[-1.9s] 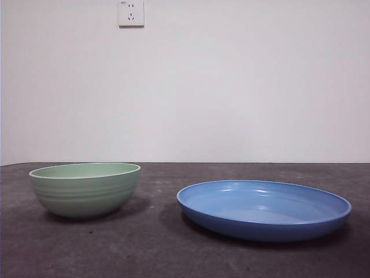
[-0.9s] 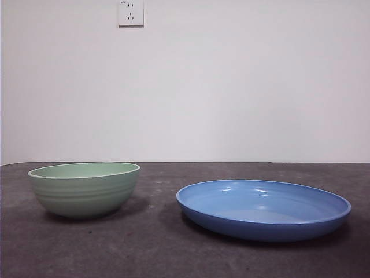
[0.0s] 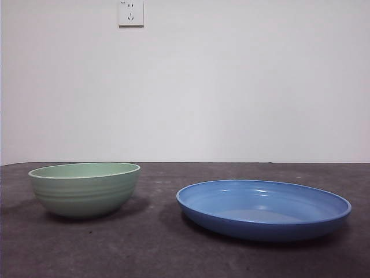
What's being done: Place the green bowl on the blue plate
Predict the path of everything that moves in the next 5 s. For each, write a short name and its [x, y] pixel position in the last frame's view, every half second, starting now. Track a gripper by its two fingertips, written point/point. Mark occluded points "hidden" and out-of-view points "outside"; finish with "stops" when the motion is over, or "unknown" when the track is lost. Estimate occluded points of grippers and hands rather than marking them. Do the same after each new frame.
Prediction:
green bowl: [84, 189] [84, 189] [84, 189] [84, 189] [84, 189] [84, 189] [84, 189] [84, 189] [84, 188] [81, 182] [99, 136]
left gripper: outside [53, 25]/[50, 30] [93, 14]/[90, 20] [104, 3]/[97, 16] [95, 0]/[87, 38] [90, 56]/[48, 86] [77, 135]/[20, 159] [73, 176]/[22, 193] [56, 178]/[41, 183] [44, 178]/[38, 181] [59, 128]/[55, 130]

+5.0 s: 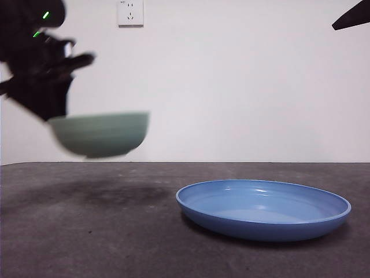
green bowl: [99, 134] [201, 136] [252, 176] [256, 189] stops
left gripper: [60, 126]/[55, 128] [161, 134]/[157, 137] [207, 168]/[203, 171] [216, 176]/[198, 181] [201, 78]/[157, 99] [163, 0]/[102, 8] [61, 0]/[25, 13] outside outside outside outside
right gripper: [328, 0]/[334, 27] [328, 0]/[334, 27] [328, 0]/[334, 29] [328, 0]/[334, 29] [329, 0]/[335, 30] [331, 0]/[337, 33] [334, 0]/[340, 36] [336, 0]/[346, 41] [326, 53]/[363, 85] [317, 118]/[367, 147] [311, 164]/[348, 188]

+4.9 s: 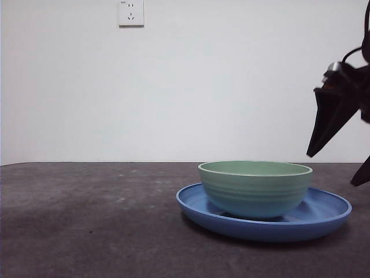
green bowl: [255, 189] [255, 189] [254, 185] [221, 170] [170, 171] [165, 188] stops
blue plate: [264, 210] [264, 210] [263, 205] [229, 191] [176, 193] [169, 209] stops
right gripper: [309, 155]/[353, 184] [314, 185]/[336, 197] [316, 198]/[324, 199] [285, 180]/[292, 179] [237, 178]/[245, 178] [229, 190]/[241, 192] [236, 133]/[262, 148] [257, 50]/[295, 80] outside outside outside

